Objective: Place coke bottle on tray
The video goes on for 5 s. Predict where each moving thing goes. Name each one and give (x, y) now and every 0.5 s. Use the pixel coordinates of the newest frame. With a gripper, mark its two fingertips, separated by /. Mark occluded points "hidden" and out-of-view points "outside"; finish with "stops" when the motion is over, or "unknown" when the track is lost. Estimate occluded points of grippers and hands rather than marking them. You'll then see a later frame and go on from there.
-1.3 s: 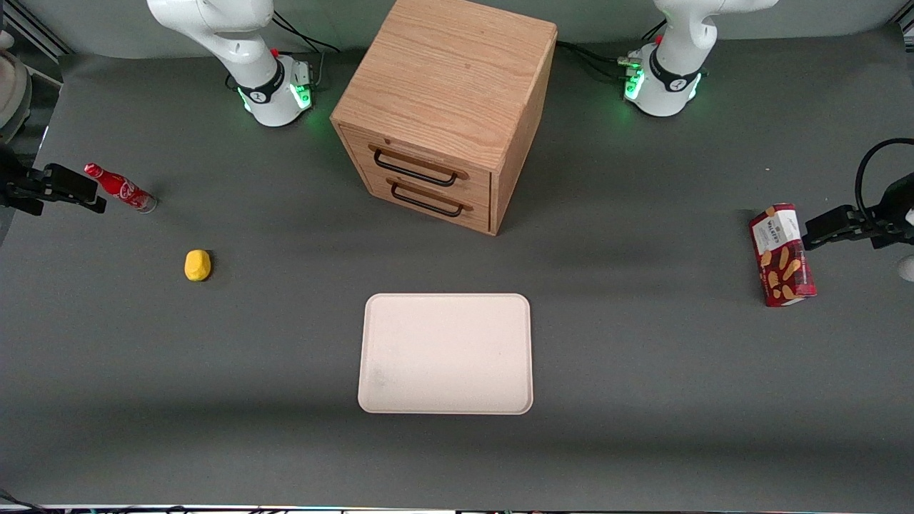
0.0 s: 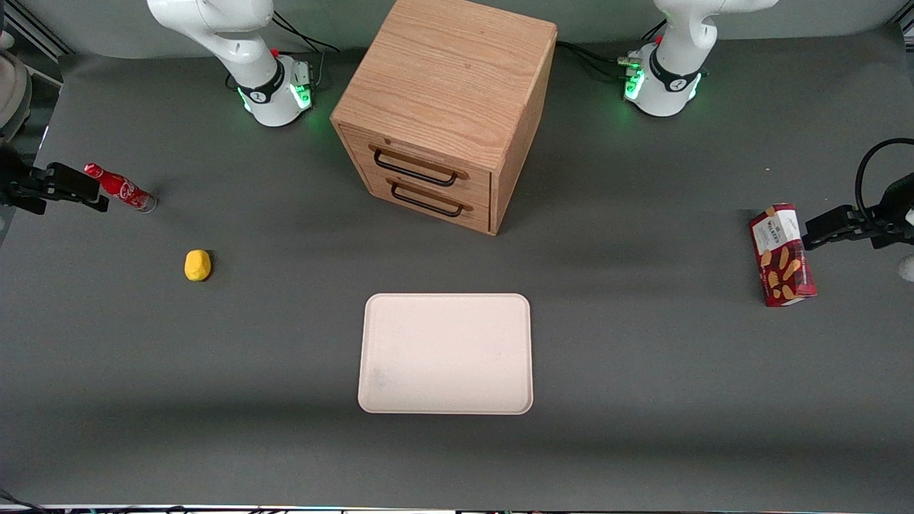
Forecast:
gripper: (50, 210)/(107, 208) (4, 204)/(61, 203) outside/(7, 162) outside outside outside/(1, 94) (4, 140)/(50, 133) (37, 165)/(78, 158) (58, 175)/(97, 168) (74, 180)/(112, 174) (80, 180)/(115, 174)

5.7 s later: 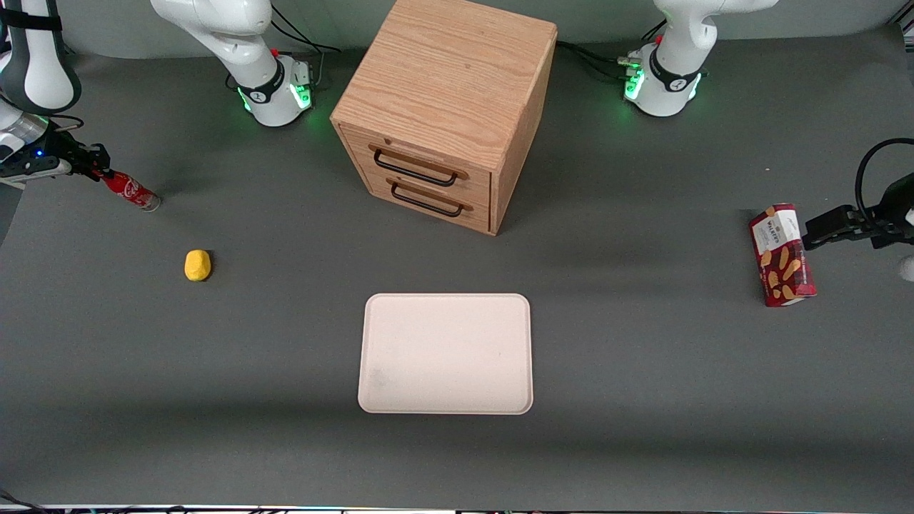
red coke bottle: (127, 187) (110, 181) (42, 159) hidden hidden (86, 191) (186, 211) (303, 234) (340, 284) (359, 334) (370, 352)
gripper: (99, 179)/(112, 177) (79, 174)/(92, 171) outside/(14, 145) outside outside (4, 168)/(26, 159) (163, 201)/(184, 194) (278, 220)/(298, 216) (318, 272)/(337, 269) (336, 326)/(353, 325) (352, 346)/(368, 345)

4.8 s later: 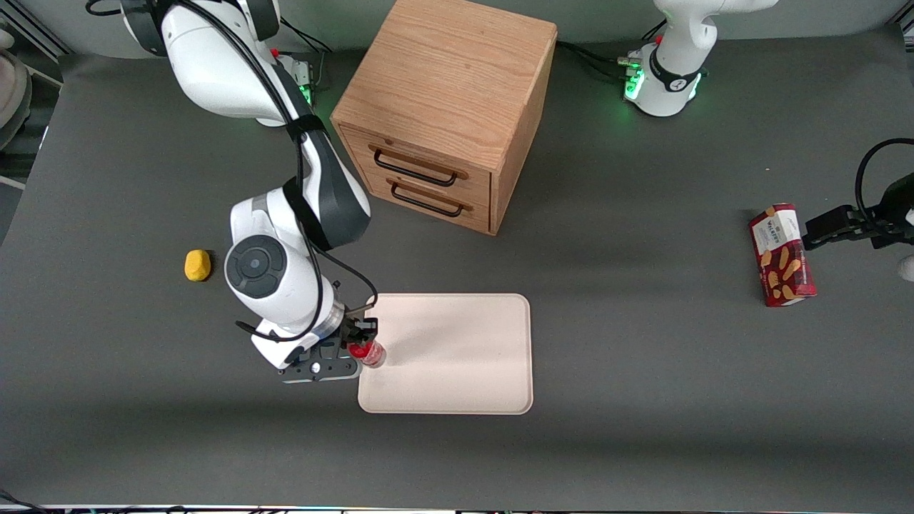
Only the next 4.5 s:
gripper: (347, 344)/(362, 343) (359, 347)/(374, 346) (360, 344)/(376, 343) (345, 344)/(389, 341) (327, 318)/(374, 314) (244, 240)/(299, 236) (163, 183)/(222, 177) (79, 179)/(137, 170) (69, 200)/(125, 194) (65, 208)/(121, 203)

